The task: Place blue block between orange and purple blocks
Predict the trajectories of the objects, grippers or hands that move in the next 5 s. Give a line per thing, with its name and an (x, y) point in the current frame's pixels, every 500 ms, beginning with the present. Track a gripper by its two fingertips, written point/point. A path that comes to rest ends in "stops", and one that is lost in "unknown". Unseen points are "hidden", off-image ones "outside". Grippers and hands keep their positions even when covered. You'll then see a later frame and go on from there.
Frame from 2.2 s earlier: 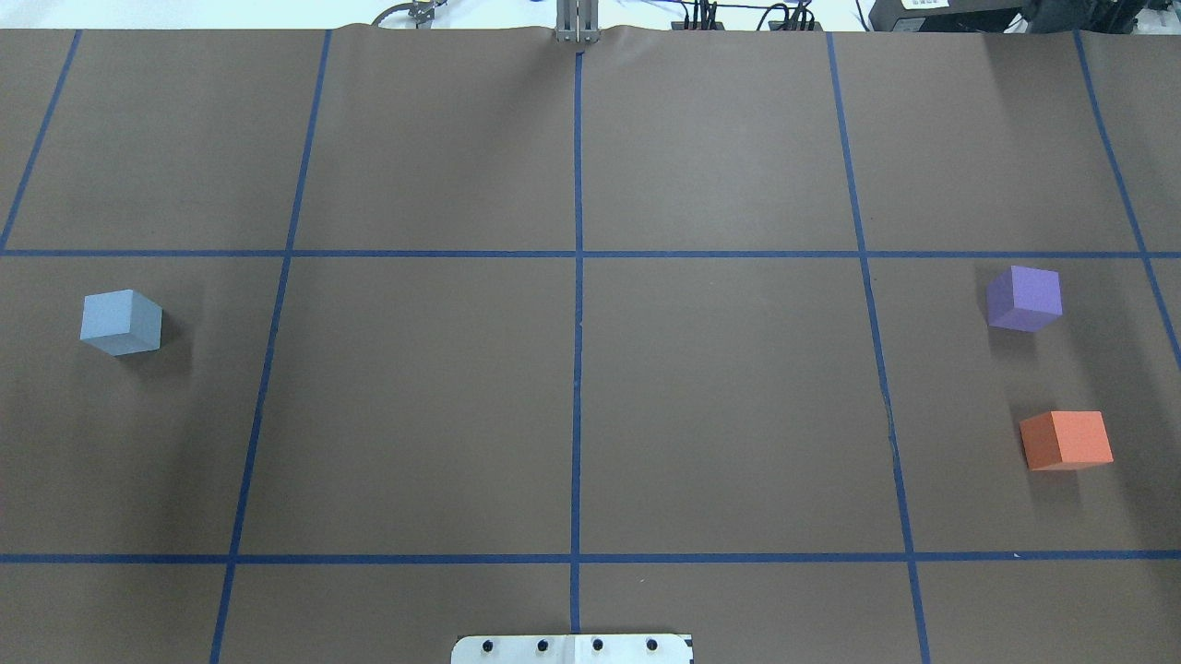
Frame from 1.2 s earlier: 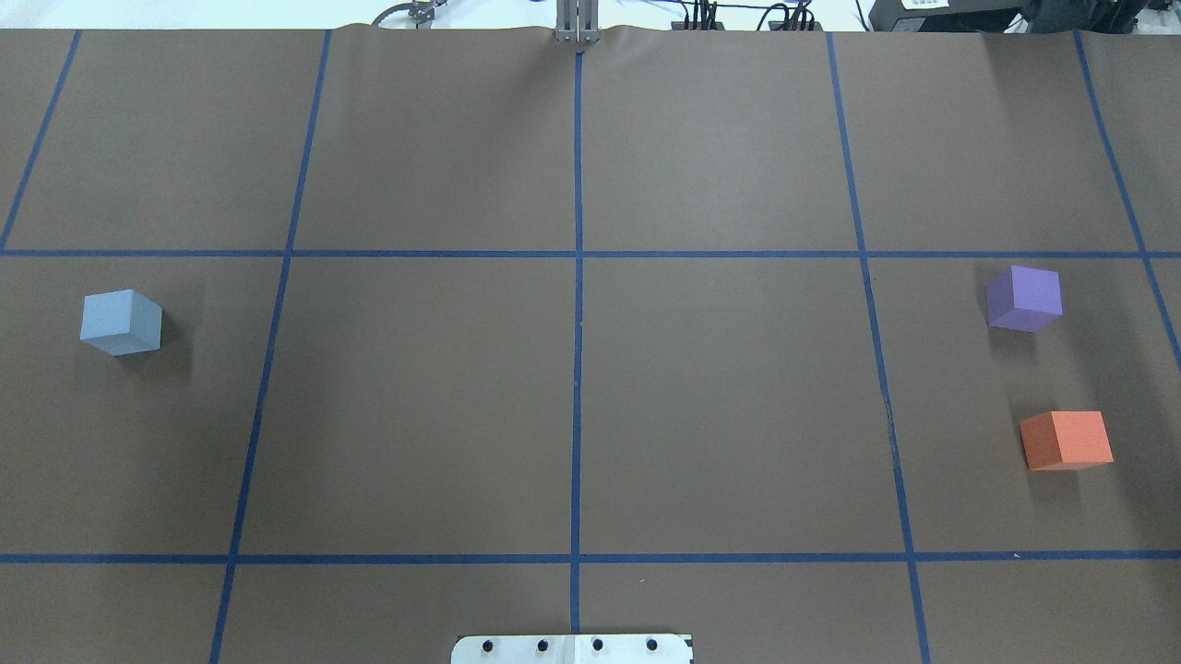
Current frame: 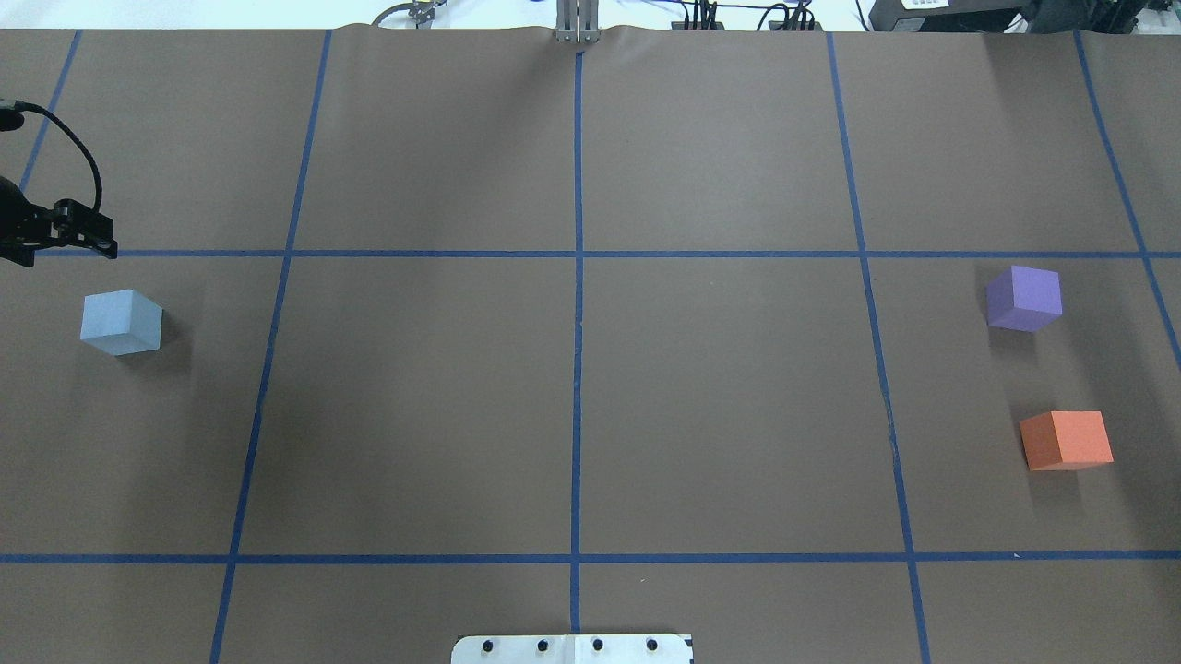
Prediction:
light blue block: (122, 323) (121, 323) (119, 323) (118, 323) (126, 309) (276, 281) (463, 286) (564, 305) (577, 317) stops
robot's left gripper: (33, 256)/(110, 249) (69, 289)/(141, 284) (86, 310)/(156, 306) (93, 327)/(155, 325) (100, 325)/(144, 323) (229, 260)/(277, 257) (469, 294)/(514, 290) (547, 307)/(587, 305) (548, 314)/(605, 312) (530, 276)/(598, 271) (410, 203)/(481, 195)
robot's right gripper: outside outside outside outside outside outside outside outside (1168, 121)/outside (928, 114)/(1007, 135) (707, 211)/(790, 226)

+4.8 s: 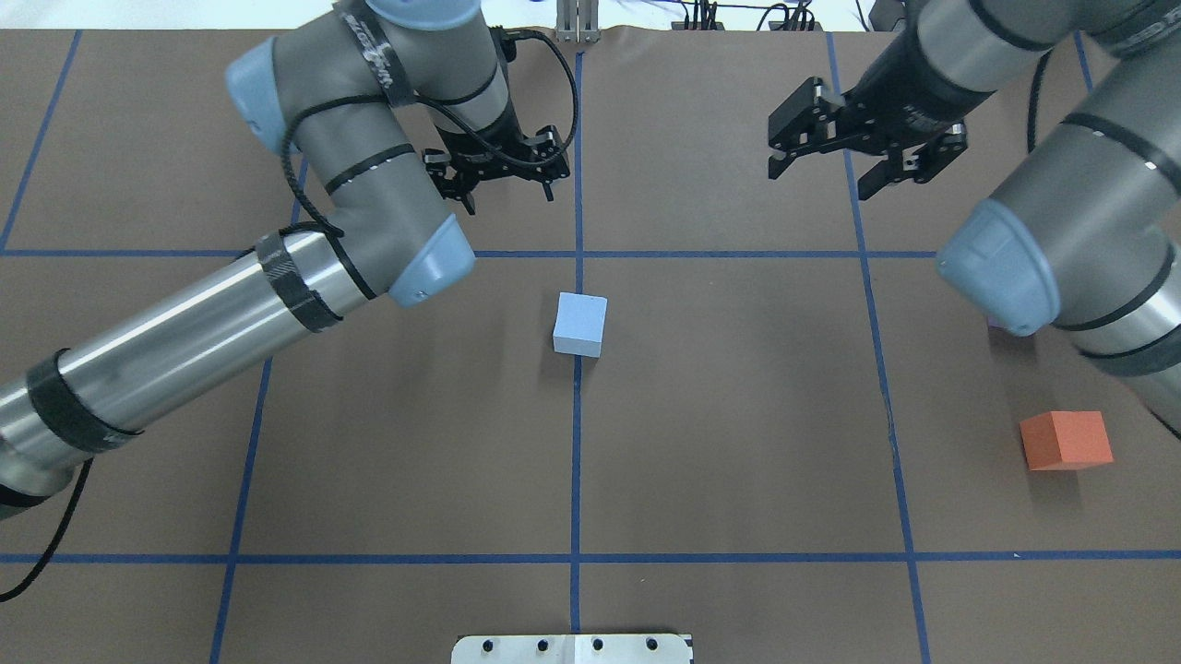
light blue block: (579, 325) (579, 325) (579, 325) (579, 325) (579, 323) (577, 320) (576, 317) (750, 296) (933, 274) (1093, 273) (1090, 313)
robot's left gripper: (475, 213)/(546, 202) (266, 207)/(339, 208) (108, 186)/(184, 197) (84, 180)/(161, 193) stops
robot's right gripper: (778, 171)/(861, 189) (605, 248)/(685, 263) (535, 265)/(605, 281) (538, 287)/(605, 300) (554, 301)/(621, 312) (556, 328)/(622, 335) (558, 321)/(599, 325) (636, 269)/(684, 272) (923, 218)/(980, 217) (1063, 274)/(1114, 275) (1058, 316)/(1106, 316)

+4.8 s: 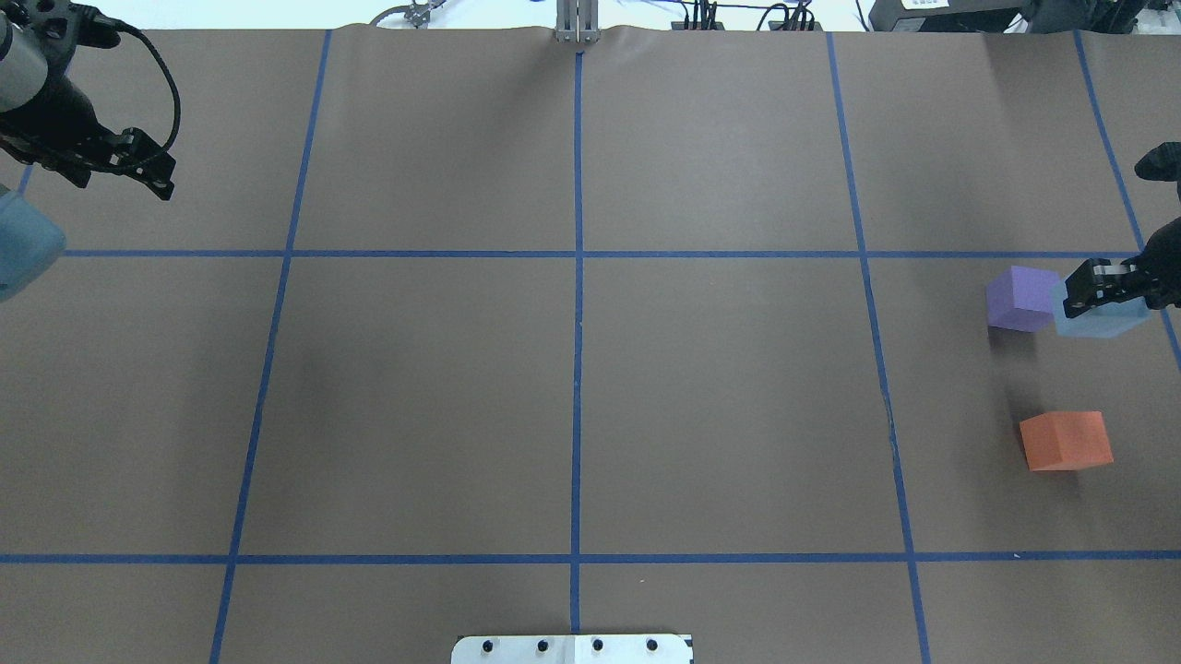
light blue block: (1100, 304) (1074, 327) (1049, 342) (1037, 345) stops
robot's left gripper: (89, 181)/(166, 193) (90, 180)/(167, 193) (91, 179)/(169, 192) (91, 179)/(168, 192) (91, 179)/(169, 191) (92, 178)/(169, 191) (88, 178)/(165, 192) outside/(40, 198) outside outside outside
robot's right gripper: (1073, 305)/(1122, 306) (1041, 333)/(1087, 333) (1028, 348)/(1073, 347) (1011, 348)/(1055, 346) (1015, 352)/(1059, 350) (1006, 347)/(1077, 344) (1058, 309)/(1135, 305) outside outside outside outside

